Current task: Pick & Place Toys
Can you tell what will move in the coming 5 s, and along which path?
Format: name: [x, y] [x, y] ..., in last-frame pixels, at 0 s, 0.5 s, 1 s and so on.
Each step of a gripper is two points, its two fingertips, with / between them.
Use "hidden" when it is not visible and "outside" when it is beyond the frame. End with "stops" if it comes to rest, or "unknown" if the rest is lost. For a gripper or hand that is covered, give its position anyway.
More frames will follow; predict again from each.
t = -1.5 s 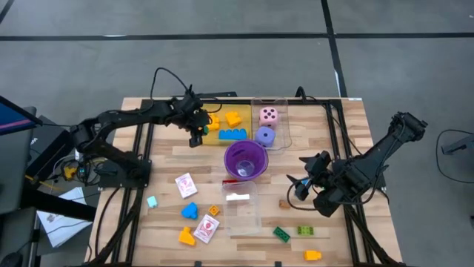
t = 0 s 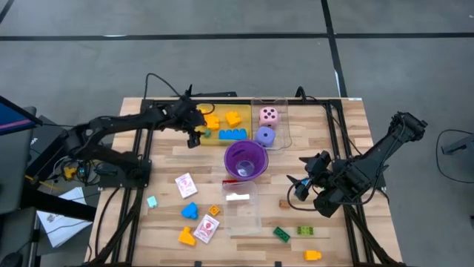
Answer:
robot's left gripper: [203, 124]/[205, 133] [206, 130]/[207, 140] [204, 139]/[205, 152] [183, 171]/[184, 184] [162, 187]/[168, 200] [153, 194]/[161, 207] [150, 194]/[155, 209] [142, 195]/[148, 208] [148, 199]/[154, 211] stops
robot's right gripper: [287, 175]/[299, 159] [293, 172]/[305, 155] [295, 173]/[307, 155] [295, 169]/[308, 152] stops

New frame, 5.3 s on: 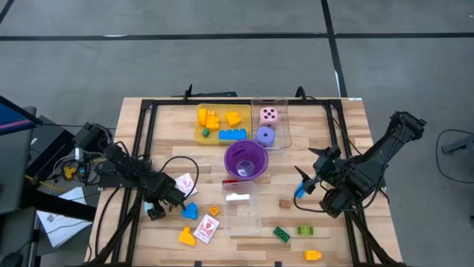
light turquoise block: [149, 205] [148, 204] [147, 203] hidden [190, 199] [208, 154] [211, 125] [222, 119] [223, 117] [223, 118] [224, 120]
robot's left gripper: [145, 198]/[149, 212] [146, 198]/[148, 209] [147, 200]/[149, 210] [166, 209]/[167, 217] [192, 196]/[192, 205] [209, 148]/[211, 158] [212, 121]/[216, 130] [224, 113]/[227, 122] stops

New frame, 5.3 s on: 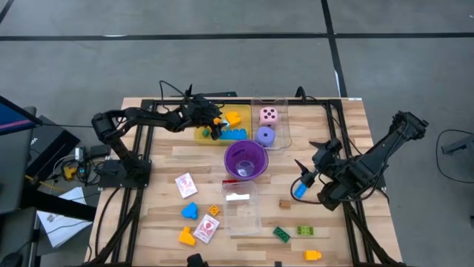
robot's left gripper: [222, 114]/[227, 124] [219, 115]/[223, 125] [214, 132]/[215, 145] [210, 140]/[212, 154] [201, 157]/[202, 171] [206, 188]/[204, 203] [211, 201]/[210, 218] [218, 203]/[217, 221] [216, 203]/[216, 219] [213, 202]/[216, 216] [213, 201]/[216, 213]

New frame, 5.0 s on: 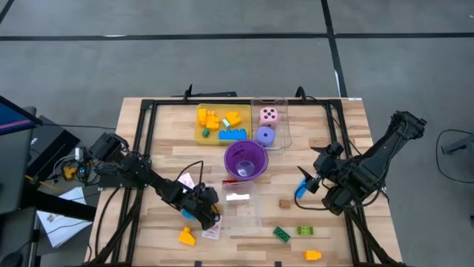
small orange square brick: [214, 208] [213, 208] [208, 199] [204, 192] [204, 187] hidden hidden [210, 112] [212, 112] [215, 113] [216, 113]
robot's left gripper: [213, 201]/[216, 213] [213, 205]/[215, 211] [213, 198]/[214, 204] [208, 188]/[209, 194] [209, 175]/[212, 181] [211, 128]/[215, 133] [213, 97]/[218, 100] [210, 106]/[214, 108] stops

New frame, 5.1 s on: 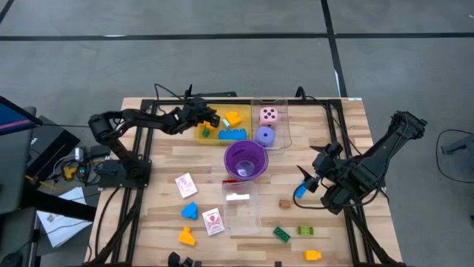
small orange square brick: [216, 113] [216, 113] [218, 113] [225, 113] stops
robot's left gripper: [210, 108]/[215, 110] [210, 107]/[215, 110] [207, 105]/[214, 108] [207, 105]/[215, 108] [207, 105]/[215, 108] [207, 106]/[214, 109] [220, 127]/[224, 135] [221, 145]/[220, 155] [219, 147]/[218, 157] [222, 151]/[219, 163] [219, 152]/[216, 163]
robot's right gripper: [297, 165]/[309, 147] [297, 165]/[309, 147] [297, 165]/[309, 147] [297, 165]/[309, 147] [297, 165]/[309, 147] [297, 165]/[309, 147] [298, 166]/[310, 147] [298, 165]/[310, 147] [298, 164]/[310, 146] [300, 169]/[312, 152] [306, 173]/[324, 168]

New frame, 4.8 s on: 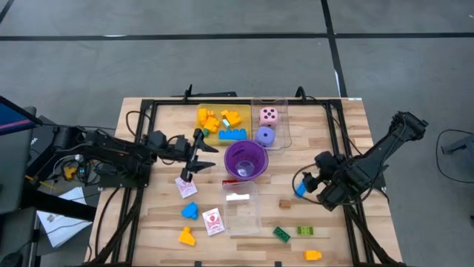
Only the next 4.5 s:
blue oblong block: [301, 188] [301, 188] hidden hidden hidden hidden hidden [297, 168] [282, 137] [270, 112]
robot's left gripper: [219, 152]/[216, 164] [219, 152]/[217, 164] [220, 153]/[217, 165] [220, 153]/[217, 165] [220, 153]/[217, 165] [220, 153]/[217, 165] [220, 153]/[217, 165] [221, 152]/[220, 164] [217, 135]/[221, 146] [193, 118]/[201, 124]
robot's right gripper: [303, 172]/[319, 162] [302, 177]/[320, 177] [296, 182]/[315, 184] [295, 187]/[313, 189] [296, 188]/[309, 189] [299, 188]/[306, 188] [302, 186]/[308, 185] [294, 171]/[300, 170] [285, 143]/[291, 140] [260, 112]/[264, 106]

